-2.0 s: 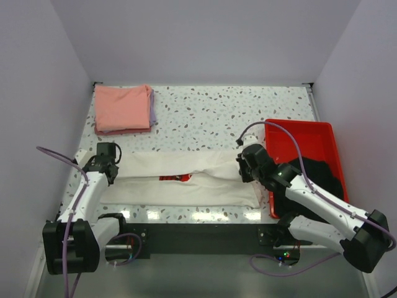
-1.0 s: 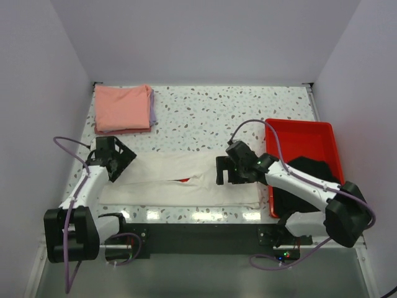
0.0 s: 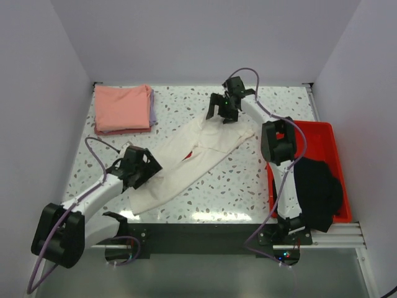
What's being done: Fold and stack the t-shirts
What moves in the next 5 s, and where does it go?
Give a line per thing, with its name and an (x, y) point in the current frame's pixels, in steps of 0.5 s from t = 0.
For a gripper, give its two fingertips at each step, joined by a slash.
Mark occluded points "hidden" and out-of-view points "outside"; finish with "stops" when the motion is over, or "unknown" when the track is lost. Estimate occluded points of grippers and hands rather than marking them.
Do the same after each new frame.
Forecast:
white t-shirt: (188, 161) (196, 158) (203, 159) (203, 159) (203, 159) (203, 159) (203, 159) (203, 159) (201, 157) (201, 146) (202, 139)
robot's left gripper: (145, 181)/(161, 169) (171, 200)/(188, 191) (203, 205)/(221, 202) (196, 197)/(217, 199) (162, 218)/(181, 219) (173, 219)/(177, 219) (177, 220)/(177, 220) (177, 221)/(177, 221) (177, 217)/(177, 217) (181, 183)/(181, 183) (180, 155)/(180, 155)
robot's right gripper: (208, 119)/(224, 123) (199, 104)/(213, 107) (185, 103)/(199, 104) (186, 100)/(202, 99) (219, 140)/(239, 139) (224, 192)/(244, 188) (226, 222)/(240, 217) (232, 223)/(233, 222) (228, 217)/(229, 217) (227, 180)/(228, 180) (226, 153)/(227, 153)

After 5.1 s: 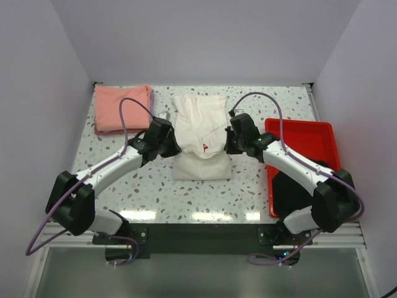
white t-shirt: (202, 138) (202, 136) (202, 135) (202, 135) (202, 135) (202, 135) (202, 135) (201, 136) (201, 147) (204, 156) (204, 159)
robot's left gripper: (180, 150)/(180, 150) (182, 144)/(182, 144) (180, 141)/(180, 141) (176, 141)/(185, 139) (166, 144)/(184, 140) (160, 175)/(177, 170) (171, 173)/(176, 171) (177, 171)/(177, 171) (170, 177)/(170, 177) (165, 164)/(165, 164) (168, 152)/(168, 152)
robot's right gripper: (225, 149)/(226, 149) (225, 143)/(225, 143) (223, 140)/(224, 140) (219, 138)/(226, 138) (216, 140)/(234, 139) (222, 165)/(239, 167) (224, 167)/(231, 169) (227, 171)/(230, 172) (230, 181)/(231, 181) (234, 185)/(234, 185) (235, 174)/(235, 174)

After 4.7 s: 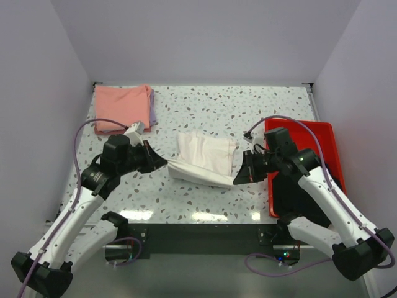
white t-shirt: (204, 159) (203, 159) (202, 156) (203, 154) stops
robot's left gripper: (166, 161)/(166, 161) (171, 143)/(171, 143) (174, 129)/(174, 129) (178, 125)/(178, 125) (182, 125)/(182, 125) (172, 123)/(189, 119) (184, 120)/(200, 118) (191, 126)/(206, 124) (183, 130)/(199, 128) (167, 119)/(187, 117) (167, 141)/(185, 138)
robot's right gripper: (235, 182)/(235, 182) (236, 164)/(236, 164) (235, 145)/(236, 145) (234, 143)/(234, 143) (234, 138)/(234, 139) (227, 127)/(243, 131) (216, 136)/(231, 139) (215, 137)/(230, 140) (215, 136)/(230, 137) (225, 127)/(243, 121) (246, 144)/(267, 142)

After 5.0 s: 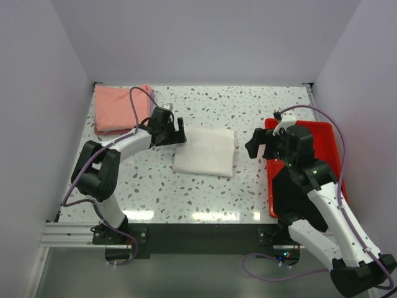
white t-shirt: (204, 151) (204, 151) (208, 150) (202, 147) (176, 129) (156, 109) (149, 99) (150, 92) (143, 93) (131, 98) (127, 100)
robot's left gripper: (168, 142)/(185, 139) (174, 146)/(187, 145) (187, 144)/(189, 143) (178, 139)/(180, 139) (154, 116)/(156, 117) (142, 86)/(144, 87) (140, 75)/(143, 76) (140, 68)/(142, 68) (125, 72)/(128, 72) (108, 80)/(110, 81) (101, 87)/(104, 87)
robot's right gripper: (246, 144)/(268, 142) (248, 147)/(270, 144) (248, 149)/(270, 147) (249, 150)/(271, 148) (250, 150)/(272, 148) (251, 151)/(273, 149) (251, 151)/(273, 150) (251, 151)/(274, 149) (252, 150)/(275, 149) (254, 150)/(277, 149) (255, 150)/(278, 149)

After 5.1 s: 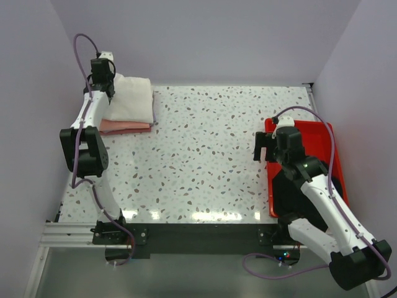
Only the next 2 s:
white t-shirt: (127, 100) (123, 102) (119, 104) stops
robot's left gripper: (100, 87)/(103, 88) (95, 96)/(98, 96) (75, 98)/(97, 95) (87, 87)/(109, 76) (130, 160)/(150, 152)

